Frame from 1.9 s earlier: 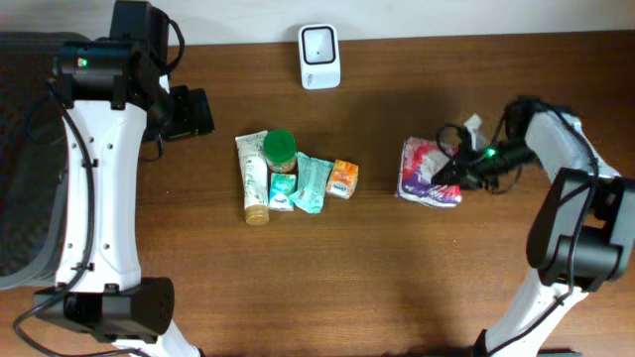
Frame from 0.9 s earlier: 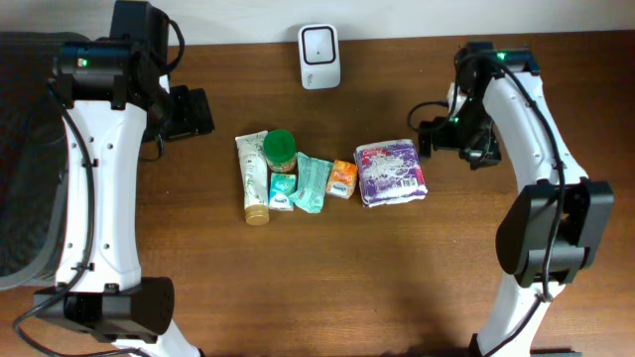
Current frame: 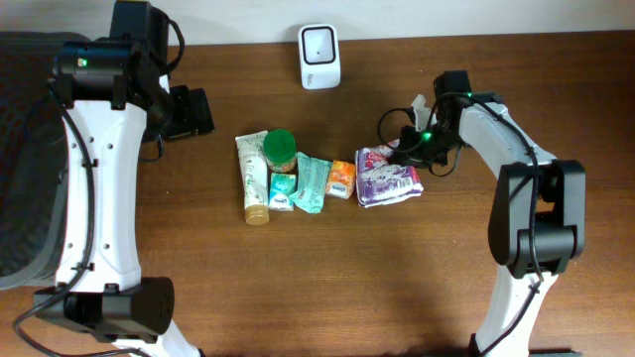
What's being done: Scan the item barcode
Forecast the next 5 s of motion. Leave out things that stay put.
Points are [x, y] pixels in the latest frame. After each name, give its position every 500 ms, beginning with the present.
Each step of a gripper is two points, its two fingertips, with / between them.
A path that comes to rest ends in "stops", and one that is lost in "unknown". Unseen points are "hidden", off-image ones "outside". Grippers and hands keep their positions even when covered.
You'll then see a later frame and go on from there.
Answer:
purple and red pad pack: [388, 176] [387, 162] [393, 162] [371, 132] [341, 100] [329, 92] [370, 110] [473, 153] [457, 148] [412, 130] [357, 90]
robot's right gripper: [394, 162]/[395, 162] [386, 134]/[386, 134] [436, 146]/[466, 162] [404, 148]/[404, 148] [355, 80]/[355, 80] [351, 81]/[351, 81] [349, 82]/[349, 83] [480, 138]/[481, 138] [373, 122]/[410, 133] [436, 159]/[468, 172] [360, 72]/[360, 72]

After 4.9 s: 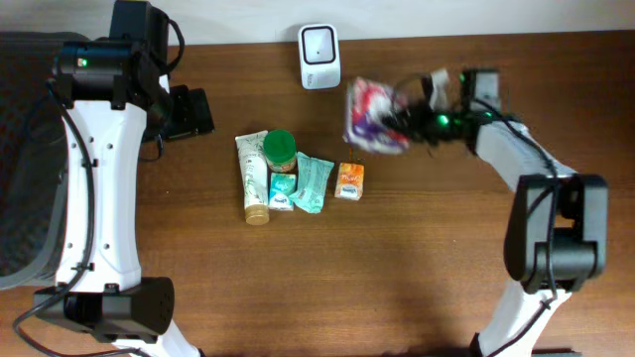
purple and red pad pack: [376, 116] [330, 33] [445, 68] [592, 132] [591, 141] [590, 150] stops
small orange tissue pack: [349, 181] [349, 181] [349, 181] [349, 181] [349, 181] [349, 181] [349, 182] [334, 185] [343, 190] [348, 197] [350, 205]
robot's right gripper: [386, 120]/[386, 120] [324, 36]/[324, 36] [423, 48]/[424, 48] [594, 131]/[612, 170] [486, 116]/[523, 142] [339, 177]/[362, 182] [349, 180]/[366, 183] [338, 181]/[338, 181] [350, 185]/[376, 194] [342, 192]/[342, 192] [348, 193]/[348, 193]

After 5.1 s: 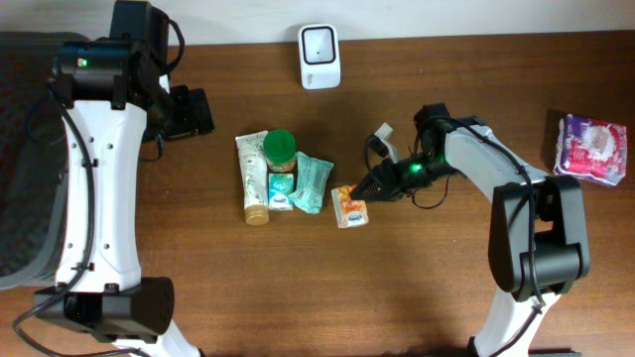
small orange tissue pack: [350, 206] [348, 198] [346, 190] [344, 181] [368, 206] [364, 188] [352, 110] [352, 94] [349, 31] hidden hidden
robot's right gripper: [355, 198]/[355, 198] [369, 200]/[390, 200] [362, 214]/[377, 213] [342, 176]/[343, 176] [382, 182]/[409, 192] [371, 208]/[371, 208] [357, 106]/[357, 106] [355, 111]/[355, 111] [363, 38]/[363, 38] [336, 37]/[336, 37] [325, 20]/[325, 20]

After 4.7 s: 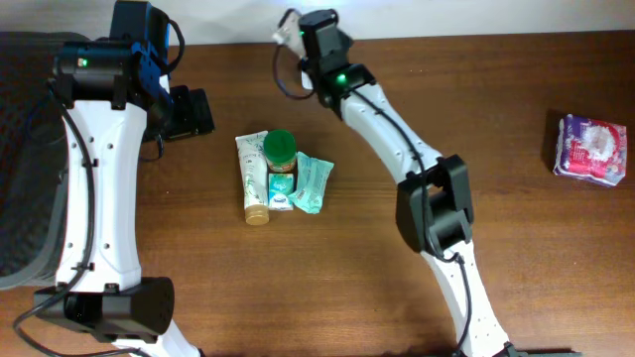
mint green wipes packet: [312, 182] [312, 182] [312, 182] [311, 183] [310, 183] hidden hidden hidden hidden hidden [352, 162]
robot's right gripper: [319, 34]/[319, 34] [411, 45]/[411, 45] [533, 132]/[566, 136] [346, 131]/[389, 130] [288, 181]/[321, 173] [351, 177]/[378, 172] [336, 187]/[357, 158] [340, 174]/[350, 165] [349, 155]/[361, 152] [327, 171]/[351, 153] [361, 154]/[363, 153]

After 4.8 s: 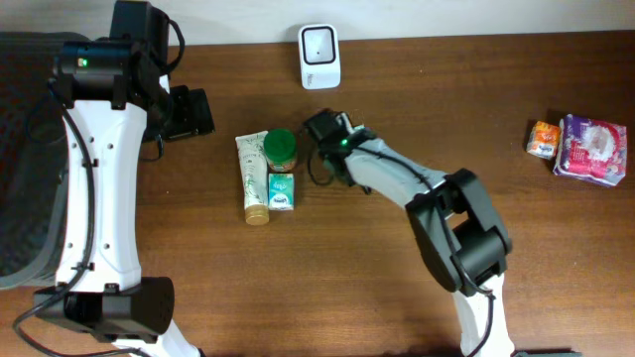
mint green wipes packet: [357, 155] [343, 174] [350, 178] [350, 178] [371, 171] [371, 175] [364, 180] [358, 178] [359, 172] [373, 177] [346, 155]
robot's right gripper: [364, 158]/[368, 156] [340, 178]/[342, 179] [361, 158]/[385, 157] [328, 187]/[346, 178] [327, 196]/[347, 184] [355, 187]/[375, 170] [359, 187]/[381, 189] [327, 191]/[344, 178] [352, 187]/[367, 174] [372, 178]/[374, 177] [344, 154]/[344, 154]

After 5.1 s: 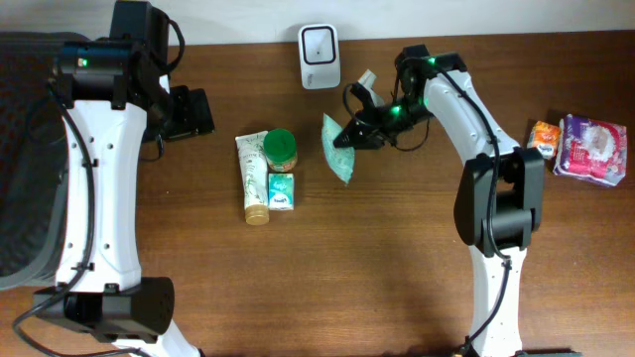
mint green wipes packet: [338, 149] [337, 148] [336, 147] [334, 146] [340, 145] [343, 140] [341, 136] [359, 153] [380, 175] [397, 188] [403, 188]
robot's right gripper: [337, 143]/[337, 143] [362, 178]/[373, 183] [350, 177]/[376, 183] [335, 142]/[336, 142] [347, 145]/[348, 145] [345, 133]/[345, 133] [345, 133]/[345, 133] [402, 156]/[403, 156] [374, 187]/[381, 185] [402, 174]/[412, 170] [389, 180]/[426, 185]

